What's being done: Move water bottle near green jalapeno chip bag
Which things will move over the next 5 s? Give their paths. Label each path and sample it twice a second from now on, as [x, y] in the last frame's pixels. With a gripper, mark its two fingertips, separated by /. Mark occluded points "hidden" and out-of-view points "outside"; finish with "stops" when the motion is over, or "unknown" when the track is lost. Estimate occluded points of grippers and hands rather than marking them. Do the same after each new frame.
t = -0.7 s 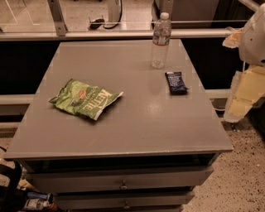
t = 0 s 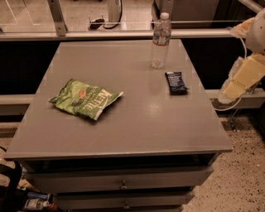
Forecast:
robot gripper with yellow fingers: [222, 100]/[231, 31] [211, 85]/[227, 28] [199, 70]/[223, 25] [191, 59]/[220, 23] [189, 57]/[218, 22] [182, 48]/[208, 20] [171, 43]/[195, 19] [160, 45]/[179, 25] [153, 45]/[169, 27] [150, 43]/[162, 29] [149, 41]/[156, 31]

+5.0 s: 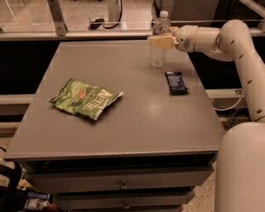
clear plastic water bottle: [160, 40] [160, 39] [159, 38] [157, 36] [149, 39] [136, 52] [124, 67] [129, 76] [135, 84] stops
robot gripper with yellow fingers: [149, 41]/[156, 31] [149, 39]/[155, 30] [148, 38]/[154, 29] [145, 37]/[151, 27] [136, 41]/[143, 30] [123, 54]/[130, 42] [110, 69]/[118, 57] [115, 77]/[123, 65] [120, 86]/[128, 74] stops

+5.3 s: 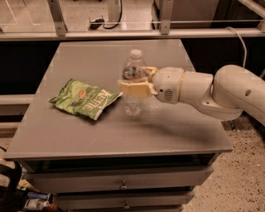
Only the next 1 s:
robot gripper with yellow fingers: [120, 86]/[128, 74] [118, 87]/[131, 72] [117, 89]/[133, 70]

